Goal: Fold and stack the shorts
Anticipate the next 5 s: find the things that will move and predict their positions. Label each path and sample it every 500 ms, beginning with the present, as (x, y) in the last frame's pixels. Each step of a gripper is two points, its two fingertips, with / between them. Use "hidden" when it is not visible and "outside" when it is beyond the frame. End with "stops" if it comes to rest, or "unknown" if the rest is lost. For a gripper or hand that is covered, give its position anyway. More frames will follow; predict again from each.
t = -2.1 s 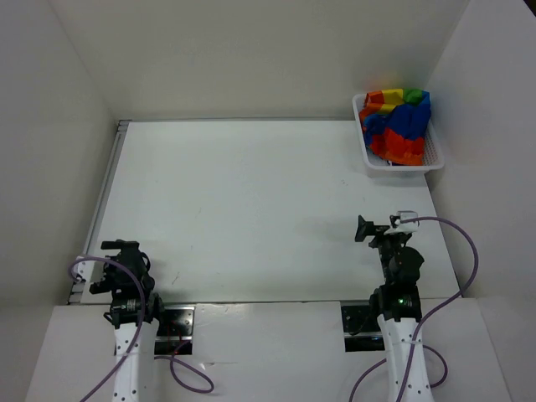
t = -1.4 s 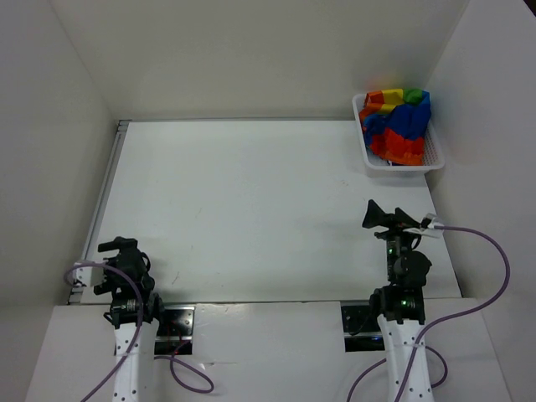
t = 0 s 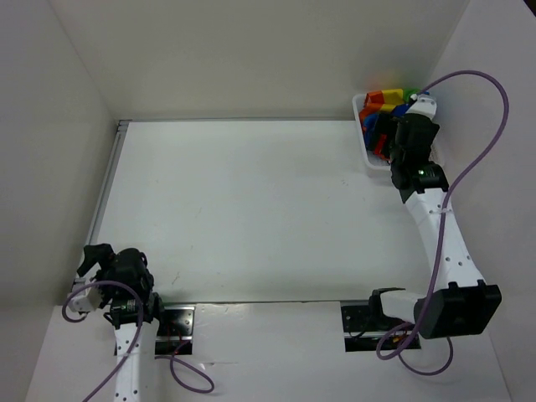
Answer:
rainbow striped shorts: (396, 126) (396, 126) (396, 126) (396, 126) (395, 126) (395, 122) (373, 100) (279, 70) (246, 204) (246, 209) (236, 203)
robot's left gripper: (95, 270)/(84, 248) (95, 268)/(85, 245) (97, 266)/(86, 243) (98, 244)/(112, 219) (97, 201)/(126, 185) (128, 198)/(156, 196) (128, 190)/(155, 193) (132, 174)/(158, 175) (126, 162)/(154, 163) (197, 186)/(216, 204) (181, 205)/(200, 221)
robot's right gripper: (377, 135)/(409, 143) (374, 135)/(408, 138) (364, 142)/(397, 142) (376, 127)/(408, 135) (396, 130)/(420, 143) (398, 143)/(405, 147) (404, 84)/(404, 84) (344, 27)/(344, 27) (260, 153)/(285, 153) (282, 166)/(309, 166) (302, 194)/(302, 194)

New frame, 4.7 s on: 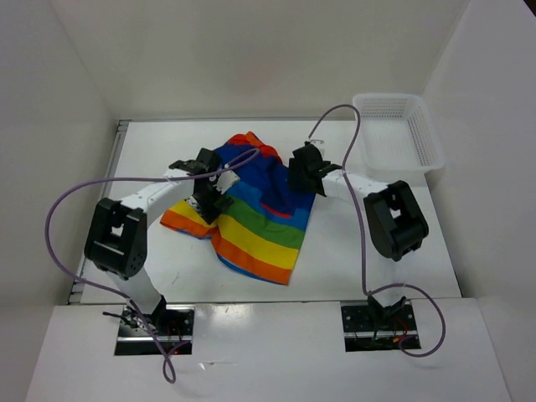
rainbow striped shorts: (246, 209) (229, 200) (223, 194) (224, 192) (226, 191) (240, 199) (245, 202) (244, 199) (243, 195) stops
robot's left gripper: (192, 204)/(210, 222) (170, 187)/(191, 201) (144, 155)/(172, 165) (141, 231)/(166, 232) (155, 239)/(156, 239) (161, 226)/(167, 226) (165, 224)/(182, 227) (174, 228)/(177, 229) (183, 229)/(183, 229) (166, 207)/(175, 207) (152, 216)/(169, 216)
robot's right gripper: (293, 185)/(315, 187) (293, 213)/(293, 213) (266, 203)/(292, 196) (264, 220)/(285, 218) (268, 213)/(268, 213) (284, 225)/(293, 226) (292, 232)/(309, 236) (290, 227)/(305, 232) (286, 212)/(310, 219) (304, 218)/(315, 222) (294, 222)/(306, 226)

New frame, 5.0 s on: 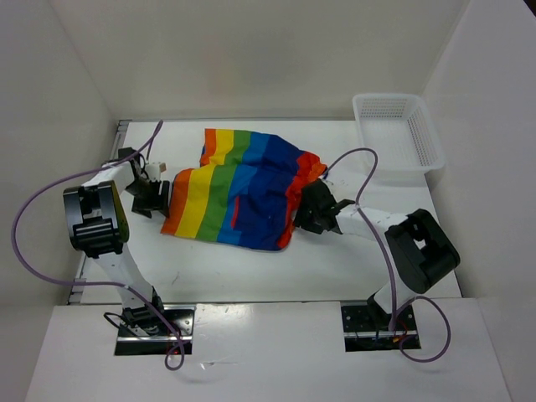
rainbow striped shorts: (242, 191) (242, 191) (240, 183) (247, 144) (326, 170) (337, 189) (337, 187) (339, 182) (337, 181) stops
robot's left gripper: (152, 217)/(169, 216) (162, 226)/(173, 225) (171, 234)/(171, 234) (132, 114)/(132, 114) (126, 132)/(126, 132) (216, 189)/(234, 208) (265, 203)/(284, 223) (271, 215)/(292, 230) (266, 209)/(286, 221) (260, 189)/(279, 199) (268, 186)/(284, 195)
robot's right gripper: (294, 223)/(305, 227) (289, 223)/(299, 226) (295, 216)/(295, 216) (342, 111)/(342, 111) (369, 124)/(369, 124) (339, 135)/(339, 135) (333, 127)/(333, 127) (342, 122)/(342, 122) (343, 125)/(343, 125) stops

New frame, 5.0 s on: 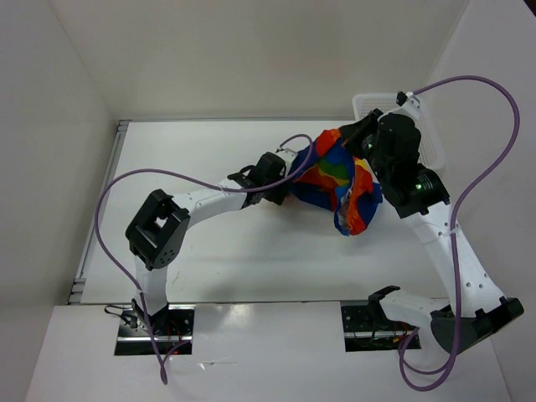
rainbow striped shorts: (336, 178) (320, 167) (293, 123) (264, 119) (245, 151) (245, 169) (249, 178) (253, 193) (255, 210) (251, 212) (250, 212)
robot's left gripper: (268, 186)/(283, 194) (250, 152)/(250, 152) (188, 53)/(188, 53) (161, 64)/(161, 64) (132, 68)/(132, 68) (189, 108)/(189, 108) (193, 95)/(193, 95) (206, 191)/(206, 191) (193, 220)/(193, 221) (179, 203)/(194, 228) (150, 209)/(174, 212)
robot's right gripper: (343, 128)/(343, 128) (340, 120)/(340, 120) (351, 52)/(351, 52) (364, 71)/(364, 71) (339, 98)/(339, 98) (316, 121)/(316, 121) (314, 125)/(314, 125) (320, 177)/(320, 177) (327, 183)/(332, 184) (325, 184)/(347, 192) (314, 200)/(335, 212)

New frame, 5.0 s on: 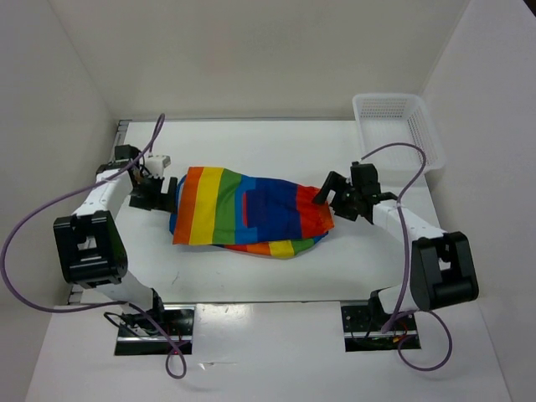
rainbow striped shorts: (250, 212) (250, 213) (246, 179) (243, 165) (243, 168) (245, 173) (246, 174) (247, 173) (248, 172) (254, 172) (255, 183)
robot's left gripper: (152, 208)/(176, 211) (177, 221)/(189, 220) (176, 178)/(176, 178) (165, 165)/(165, 165) (171, 151)/(171, 151) (177, 164)/(193, 163) (170, 207)/(188, 206) (178, 202)/(191, 202) (184, 200)/(184, 200) (182, 192)/(182, 192) (155, 182)/(173, 189)
robot's right gripper: (313, 201)/(334, 212) (310, 214)/(323, 220) (314, 184)/(314, 184) (326, 170)/(326, 170) (310, 178)/(310, 178) (304, 170)/(322, 179) (311, 185)/(328, 194) (297, 194)/(313, 205) (307, 199)/(308, 200) (324, 203)/(325, 204) (322, 197)/(338, 207)

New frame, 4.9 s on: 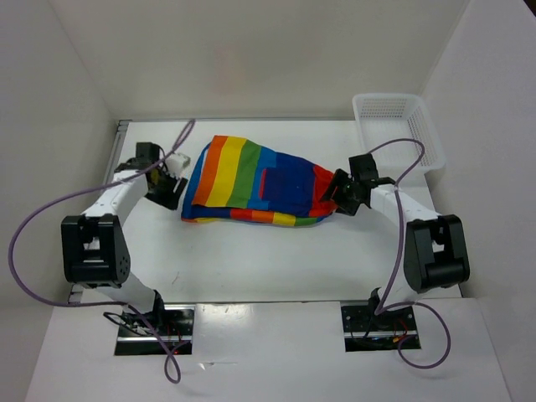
rainbow striped shorts: (255, 183) (255, 183) (255, 183) (255, 183) (257, 183) (255, 186) (252, 194) (246, 201) (243, 202) (254, 195) (266, 180)
robot's left gripper: (161, 199)/(177, 207) (194, 194)/(205, 198) (195, 202)/(207, 203) (192, 204)/(205, 205) (204, 206)/(204, 206) (202, 183)/(202, 183) (181, 199)/(181, 199) (178, 232)/(178, 232) (159, 202)/(177, 209) (182, 202)/(200, 209) (203, 192)/(221, 198)
robot's right gripper: (321, 200)/(336, 210) (324, 197)/(338, 206) (325, 200)/(338, 208) (325, 200)/(338, 208) (327, 201)/(337, 208) (333, 204)/(333, 204) (334, 202)/(334, 202) (321, 218)/(335, 227) (306, 221)/(311, 225) (319, 208)/(319, 208) (311, 166)/(311, 166)

